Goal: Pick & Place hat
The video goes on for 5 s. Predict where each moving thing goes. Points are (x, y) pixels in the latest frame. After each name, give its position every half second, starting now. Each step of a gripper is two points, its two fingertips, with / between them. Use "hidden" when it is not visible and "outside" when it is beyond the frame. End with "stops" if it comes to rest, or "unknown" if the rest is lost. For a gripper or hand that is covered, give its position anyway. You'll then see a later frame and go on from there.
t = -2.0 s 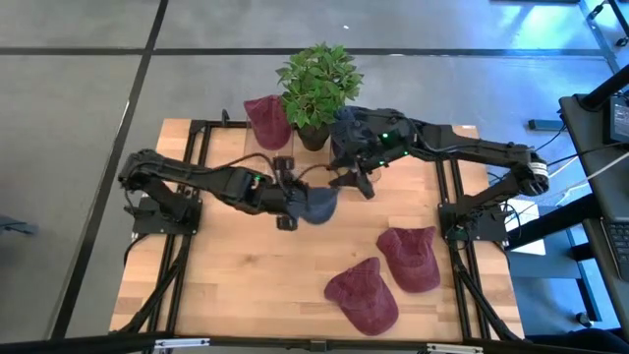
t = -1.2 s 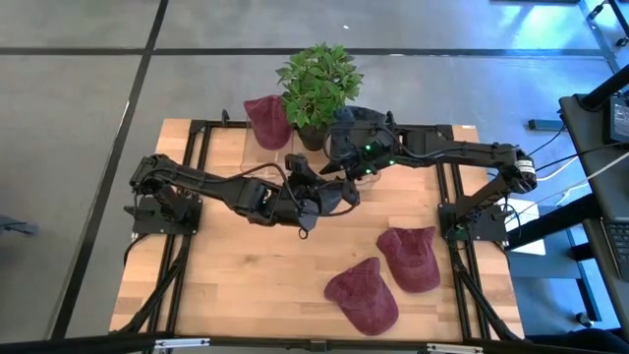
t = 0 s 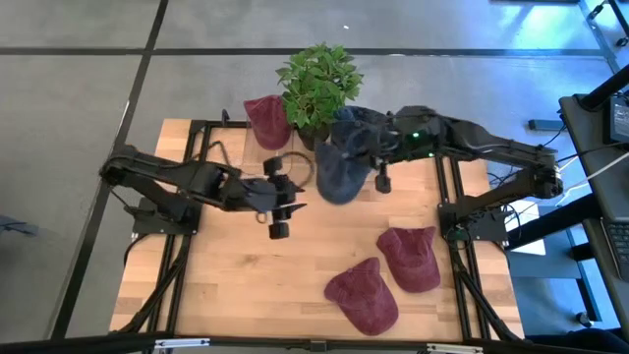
navy blue cap: (341, 173) (359, 164) (358, 144) (353, 150) (351, 154) stops
robot's left gripper: (304, 192)/(305, 204) (288, 183)/(291, 194) (283, 177)/(287, 187) (278, 175)/(282, 184) (275, 171)/(280, 181) (275, 171)/(280, 181) (277, 176)/(281, 185) (277, 176)/(281, 186) (277, 176)/(281, 186) (278, 183)/(282, 193) (278, 183)/(282, 193)
robot's right gripper: (346, 159)/(346, 159) (360, 142)/(360, 142) (362, 126)/(362, 125) (357, 142)/(357, 142) (355, 145)/(355, 144) (364, 139)/(364, 133) (363, 139)/(369, 124) (362, 218)/(359, 202) (363, 258)/(360, 243) (363, 269)/(359, 255) (364, 272)/(361, 262)

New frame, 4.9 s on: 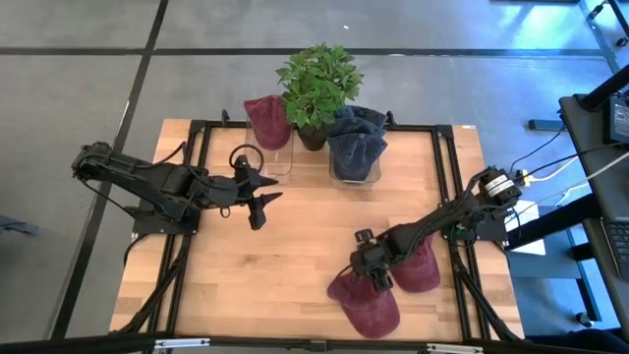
maroon cap: (365, 301) (365, 299) (336, 255) (313, 216) (313, 206) (311, 204) (309, 207) (301, 199) (273, 156) (269, 139) (272, 130)
robot's left gripper: (278, 183)/(282, 193) (278, 183)/(282, 193) (284, 183)/(287, 194) (303, 194)/(305, 205) (307, 194)/(309, 204) (305, 197)/(307, 206) (301, 203)/(301, 204) (298, 187)/(298, 187) (267, 142)/(267, 142) (261, 121)/(261, 121) (268, 116)/(268, 116)
robot's right gripper: (365, 273)/(360, 261) (363, 267)/(362, 267) (346, 237)/(346, 236) (323, 205)/(323, 205) (317, 196)/(317, 196) (316, 191)/(316, 191) (316, 191)/(316, 191) (321, 183)/(322, 174) (359, 159)/(362, 147) (372, 153)/(377, 140) (373, 153)/(378, 141)

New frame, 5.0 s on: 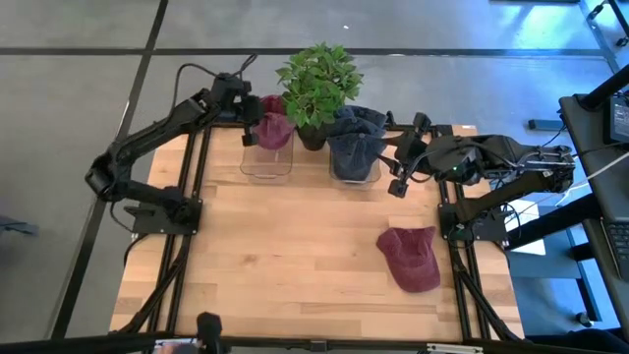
maroon cap: (410, 258) (410, 258) (410, 258) (410, 258) (410, 258) (410, 258) (411, 257) (404, 254) (359, 208) (331, 191) (320, 198)
robot's left gripper: (268, 116)/(268, 116) (262, 105)/(263, 106) (259, 106)/(261, 110) (247, 95)/(254, 104) (271, 121)/(275, 132) (279, 138)/(282, 150) (280, 143)/(284, 154) (283, 150)/(286, 161) (293, 156)/(297, 167) (318, 174)/(318, 193) (317, 169)/(318, 187)
robot's right gripper: (373, 153)/(378, 141) (383, 172)/(387, 161) (388, 205)/(391, 193) (396, 223)/(399, 208) (407, 234)/(413, 221) (413, 237)/(418, 226) (414, 235)/(415, 231) (405, 227)/(405, 226) (370, 199)/(370, 198) (345, 177)/(345, 177) (333, 180)/(333, 179)

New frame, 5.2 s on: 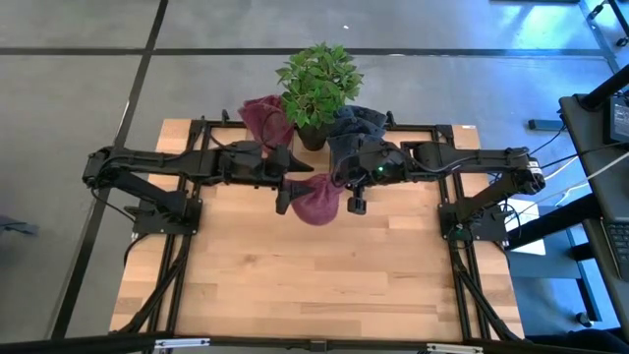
maroon cap: (316, 198) (314, 197) (307, 190) (289, 170) (271, 150) (267, 137) stops
robot's left gripper: (314, 170)/(316, 189) (314, 172)/(315, 181) (307, 171)/(307, 171) (273, 145)/(273, 145) (259, 128)/(259, 128) (263, 115)/(263, 115) (266, 111)/(266, 111) (264, 111)/(264, 111) (260, 107)/(260, 108) (258, 97)/(261, 102) (260, 112)/(261, 118)
robot's right gripper: (330, 179)/(330, 178) (329, 178)/(329, 177) (327, 178)/(328, 175) (327, 167)/(330, 155) (326, 162)/(332, 144) (326, 159)/(334, 142) (327, 159)/(335, 143) (327, 160)/(336, 143) (327, 160)/(336, 143) (332, 159)/(340, 142) (341, 169)/(347, 152)

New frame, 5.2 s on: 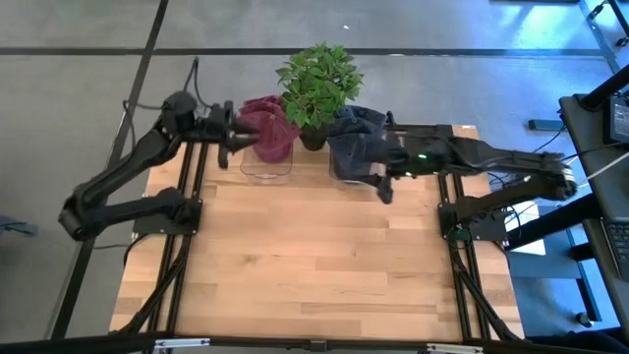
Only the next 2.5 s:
robot's left gripper: (260, 131)/(260, 138) (258, 158)/(258, 165) (258, 174)/(258, 181) (253, 175)/(253, 182) (246, 177)/(246, 184) (248, 182)/(248, 188)
robot's right gripper: (353, 178)/(357, 161) (386, 196)/(385, 180) (396, 201)/(394, 186) stops

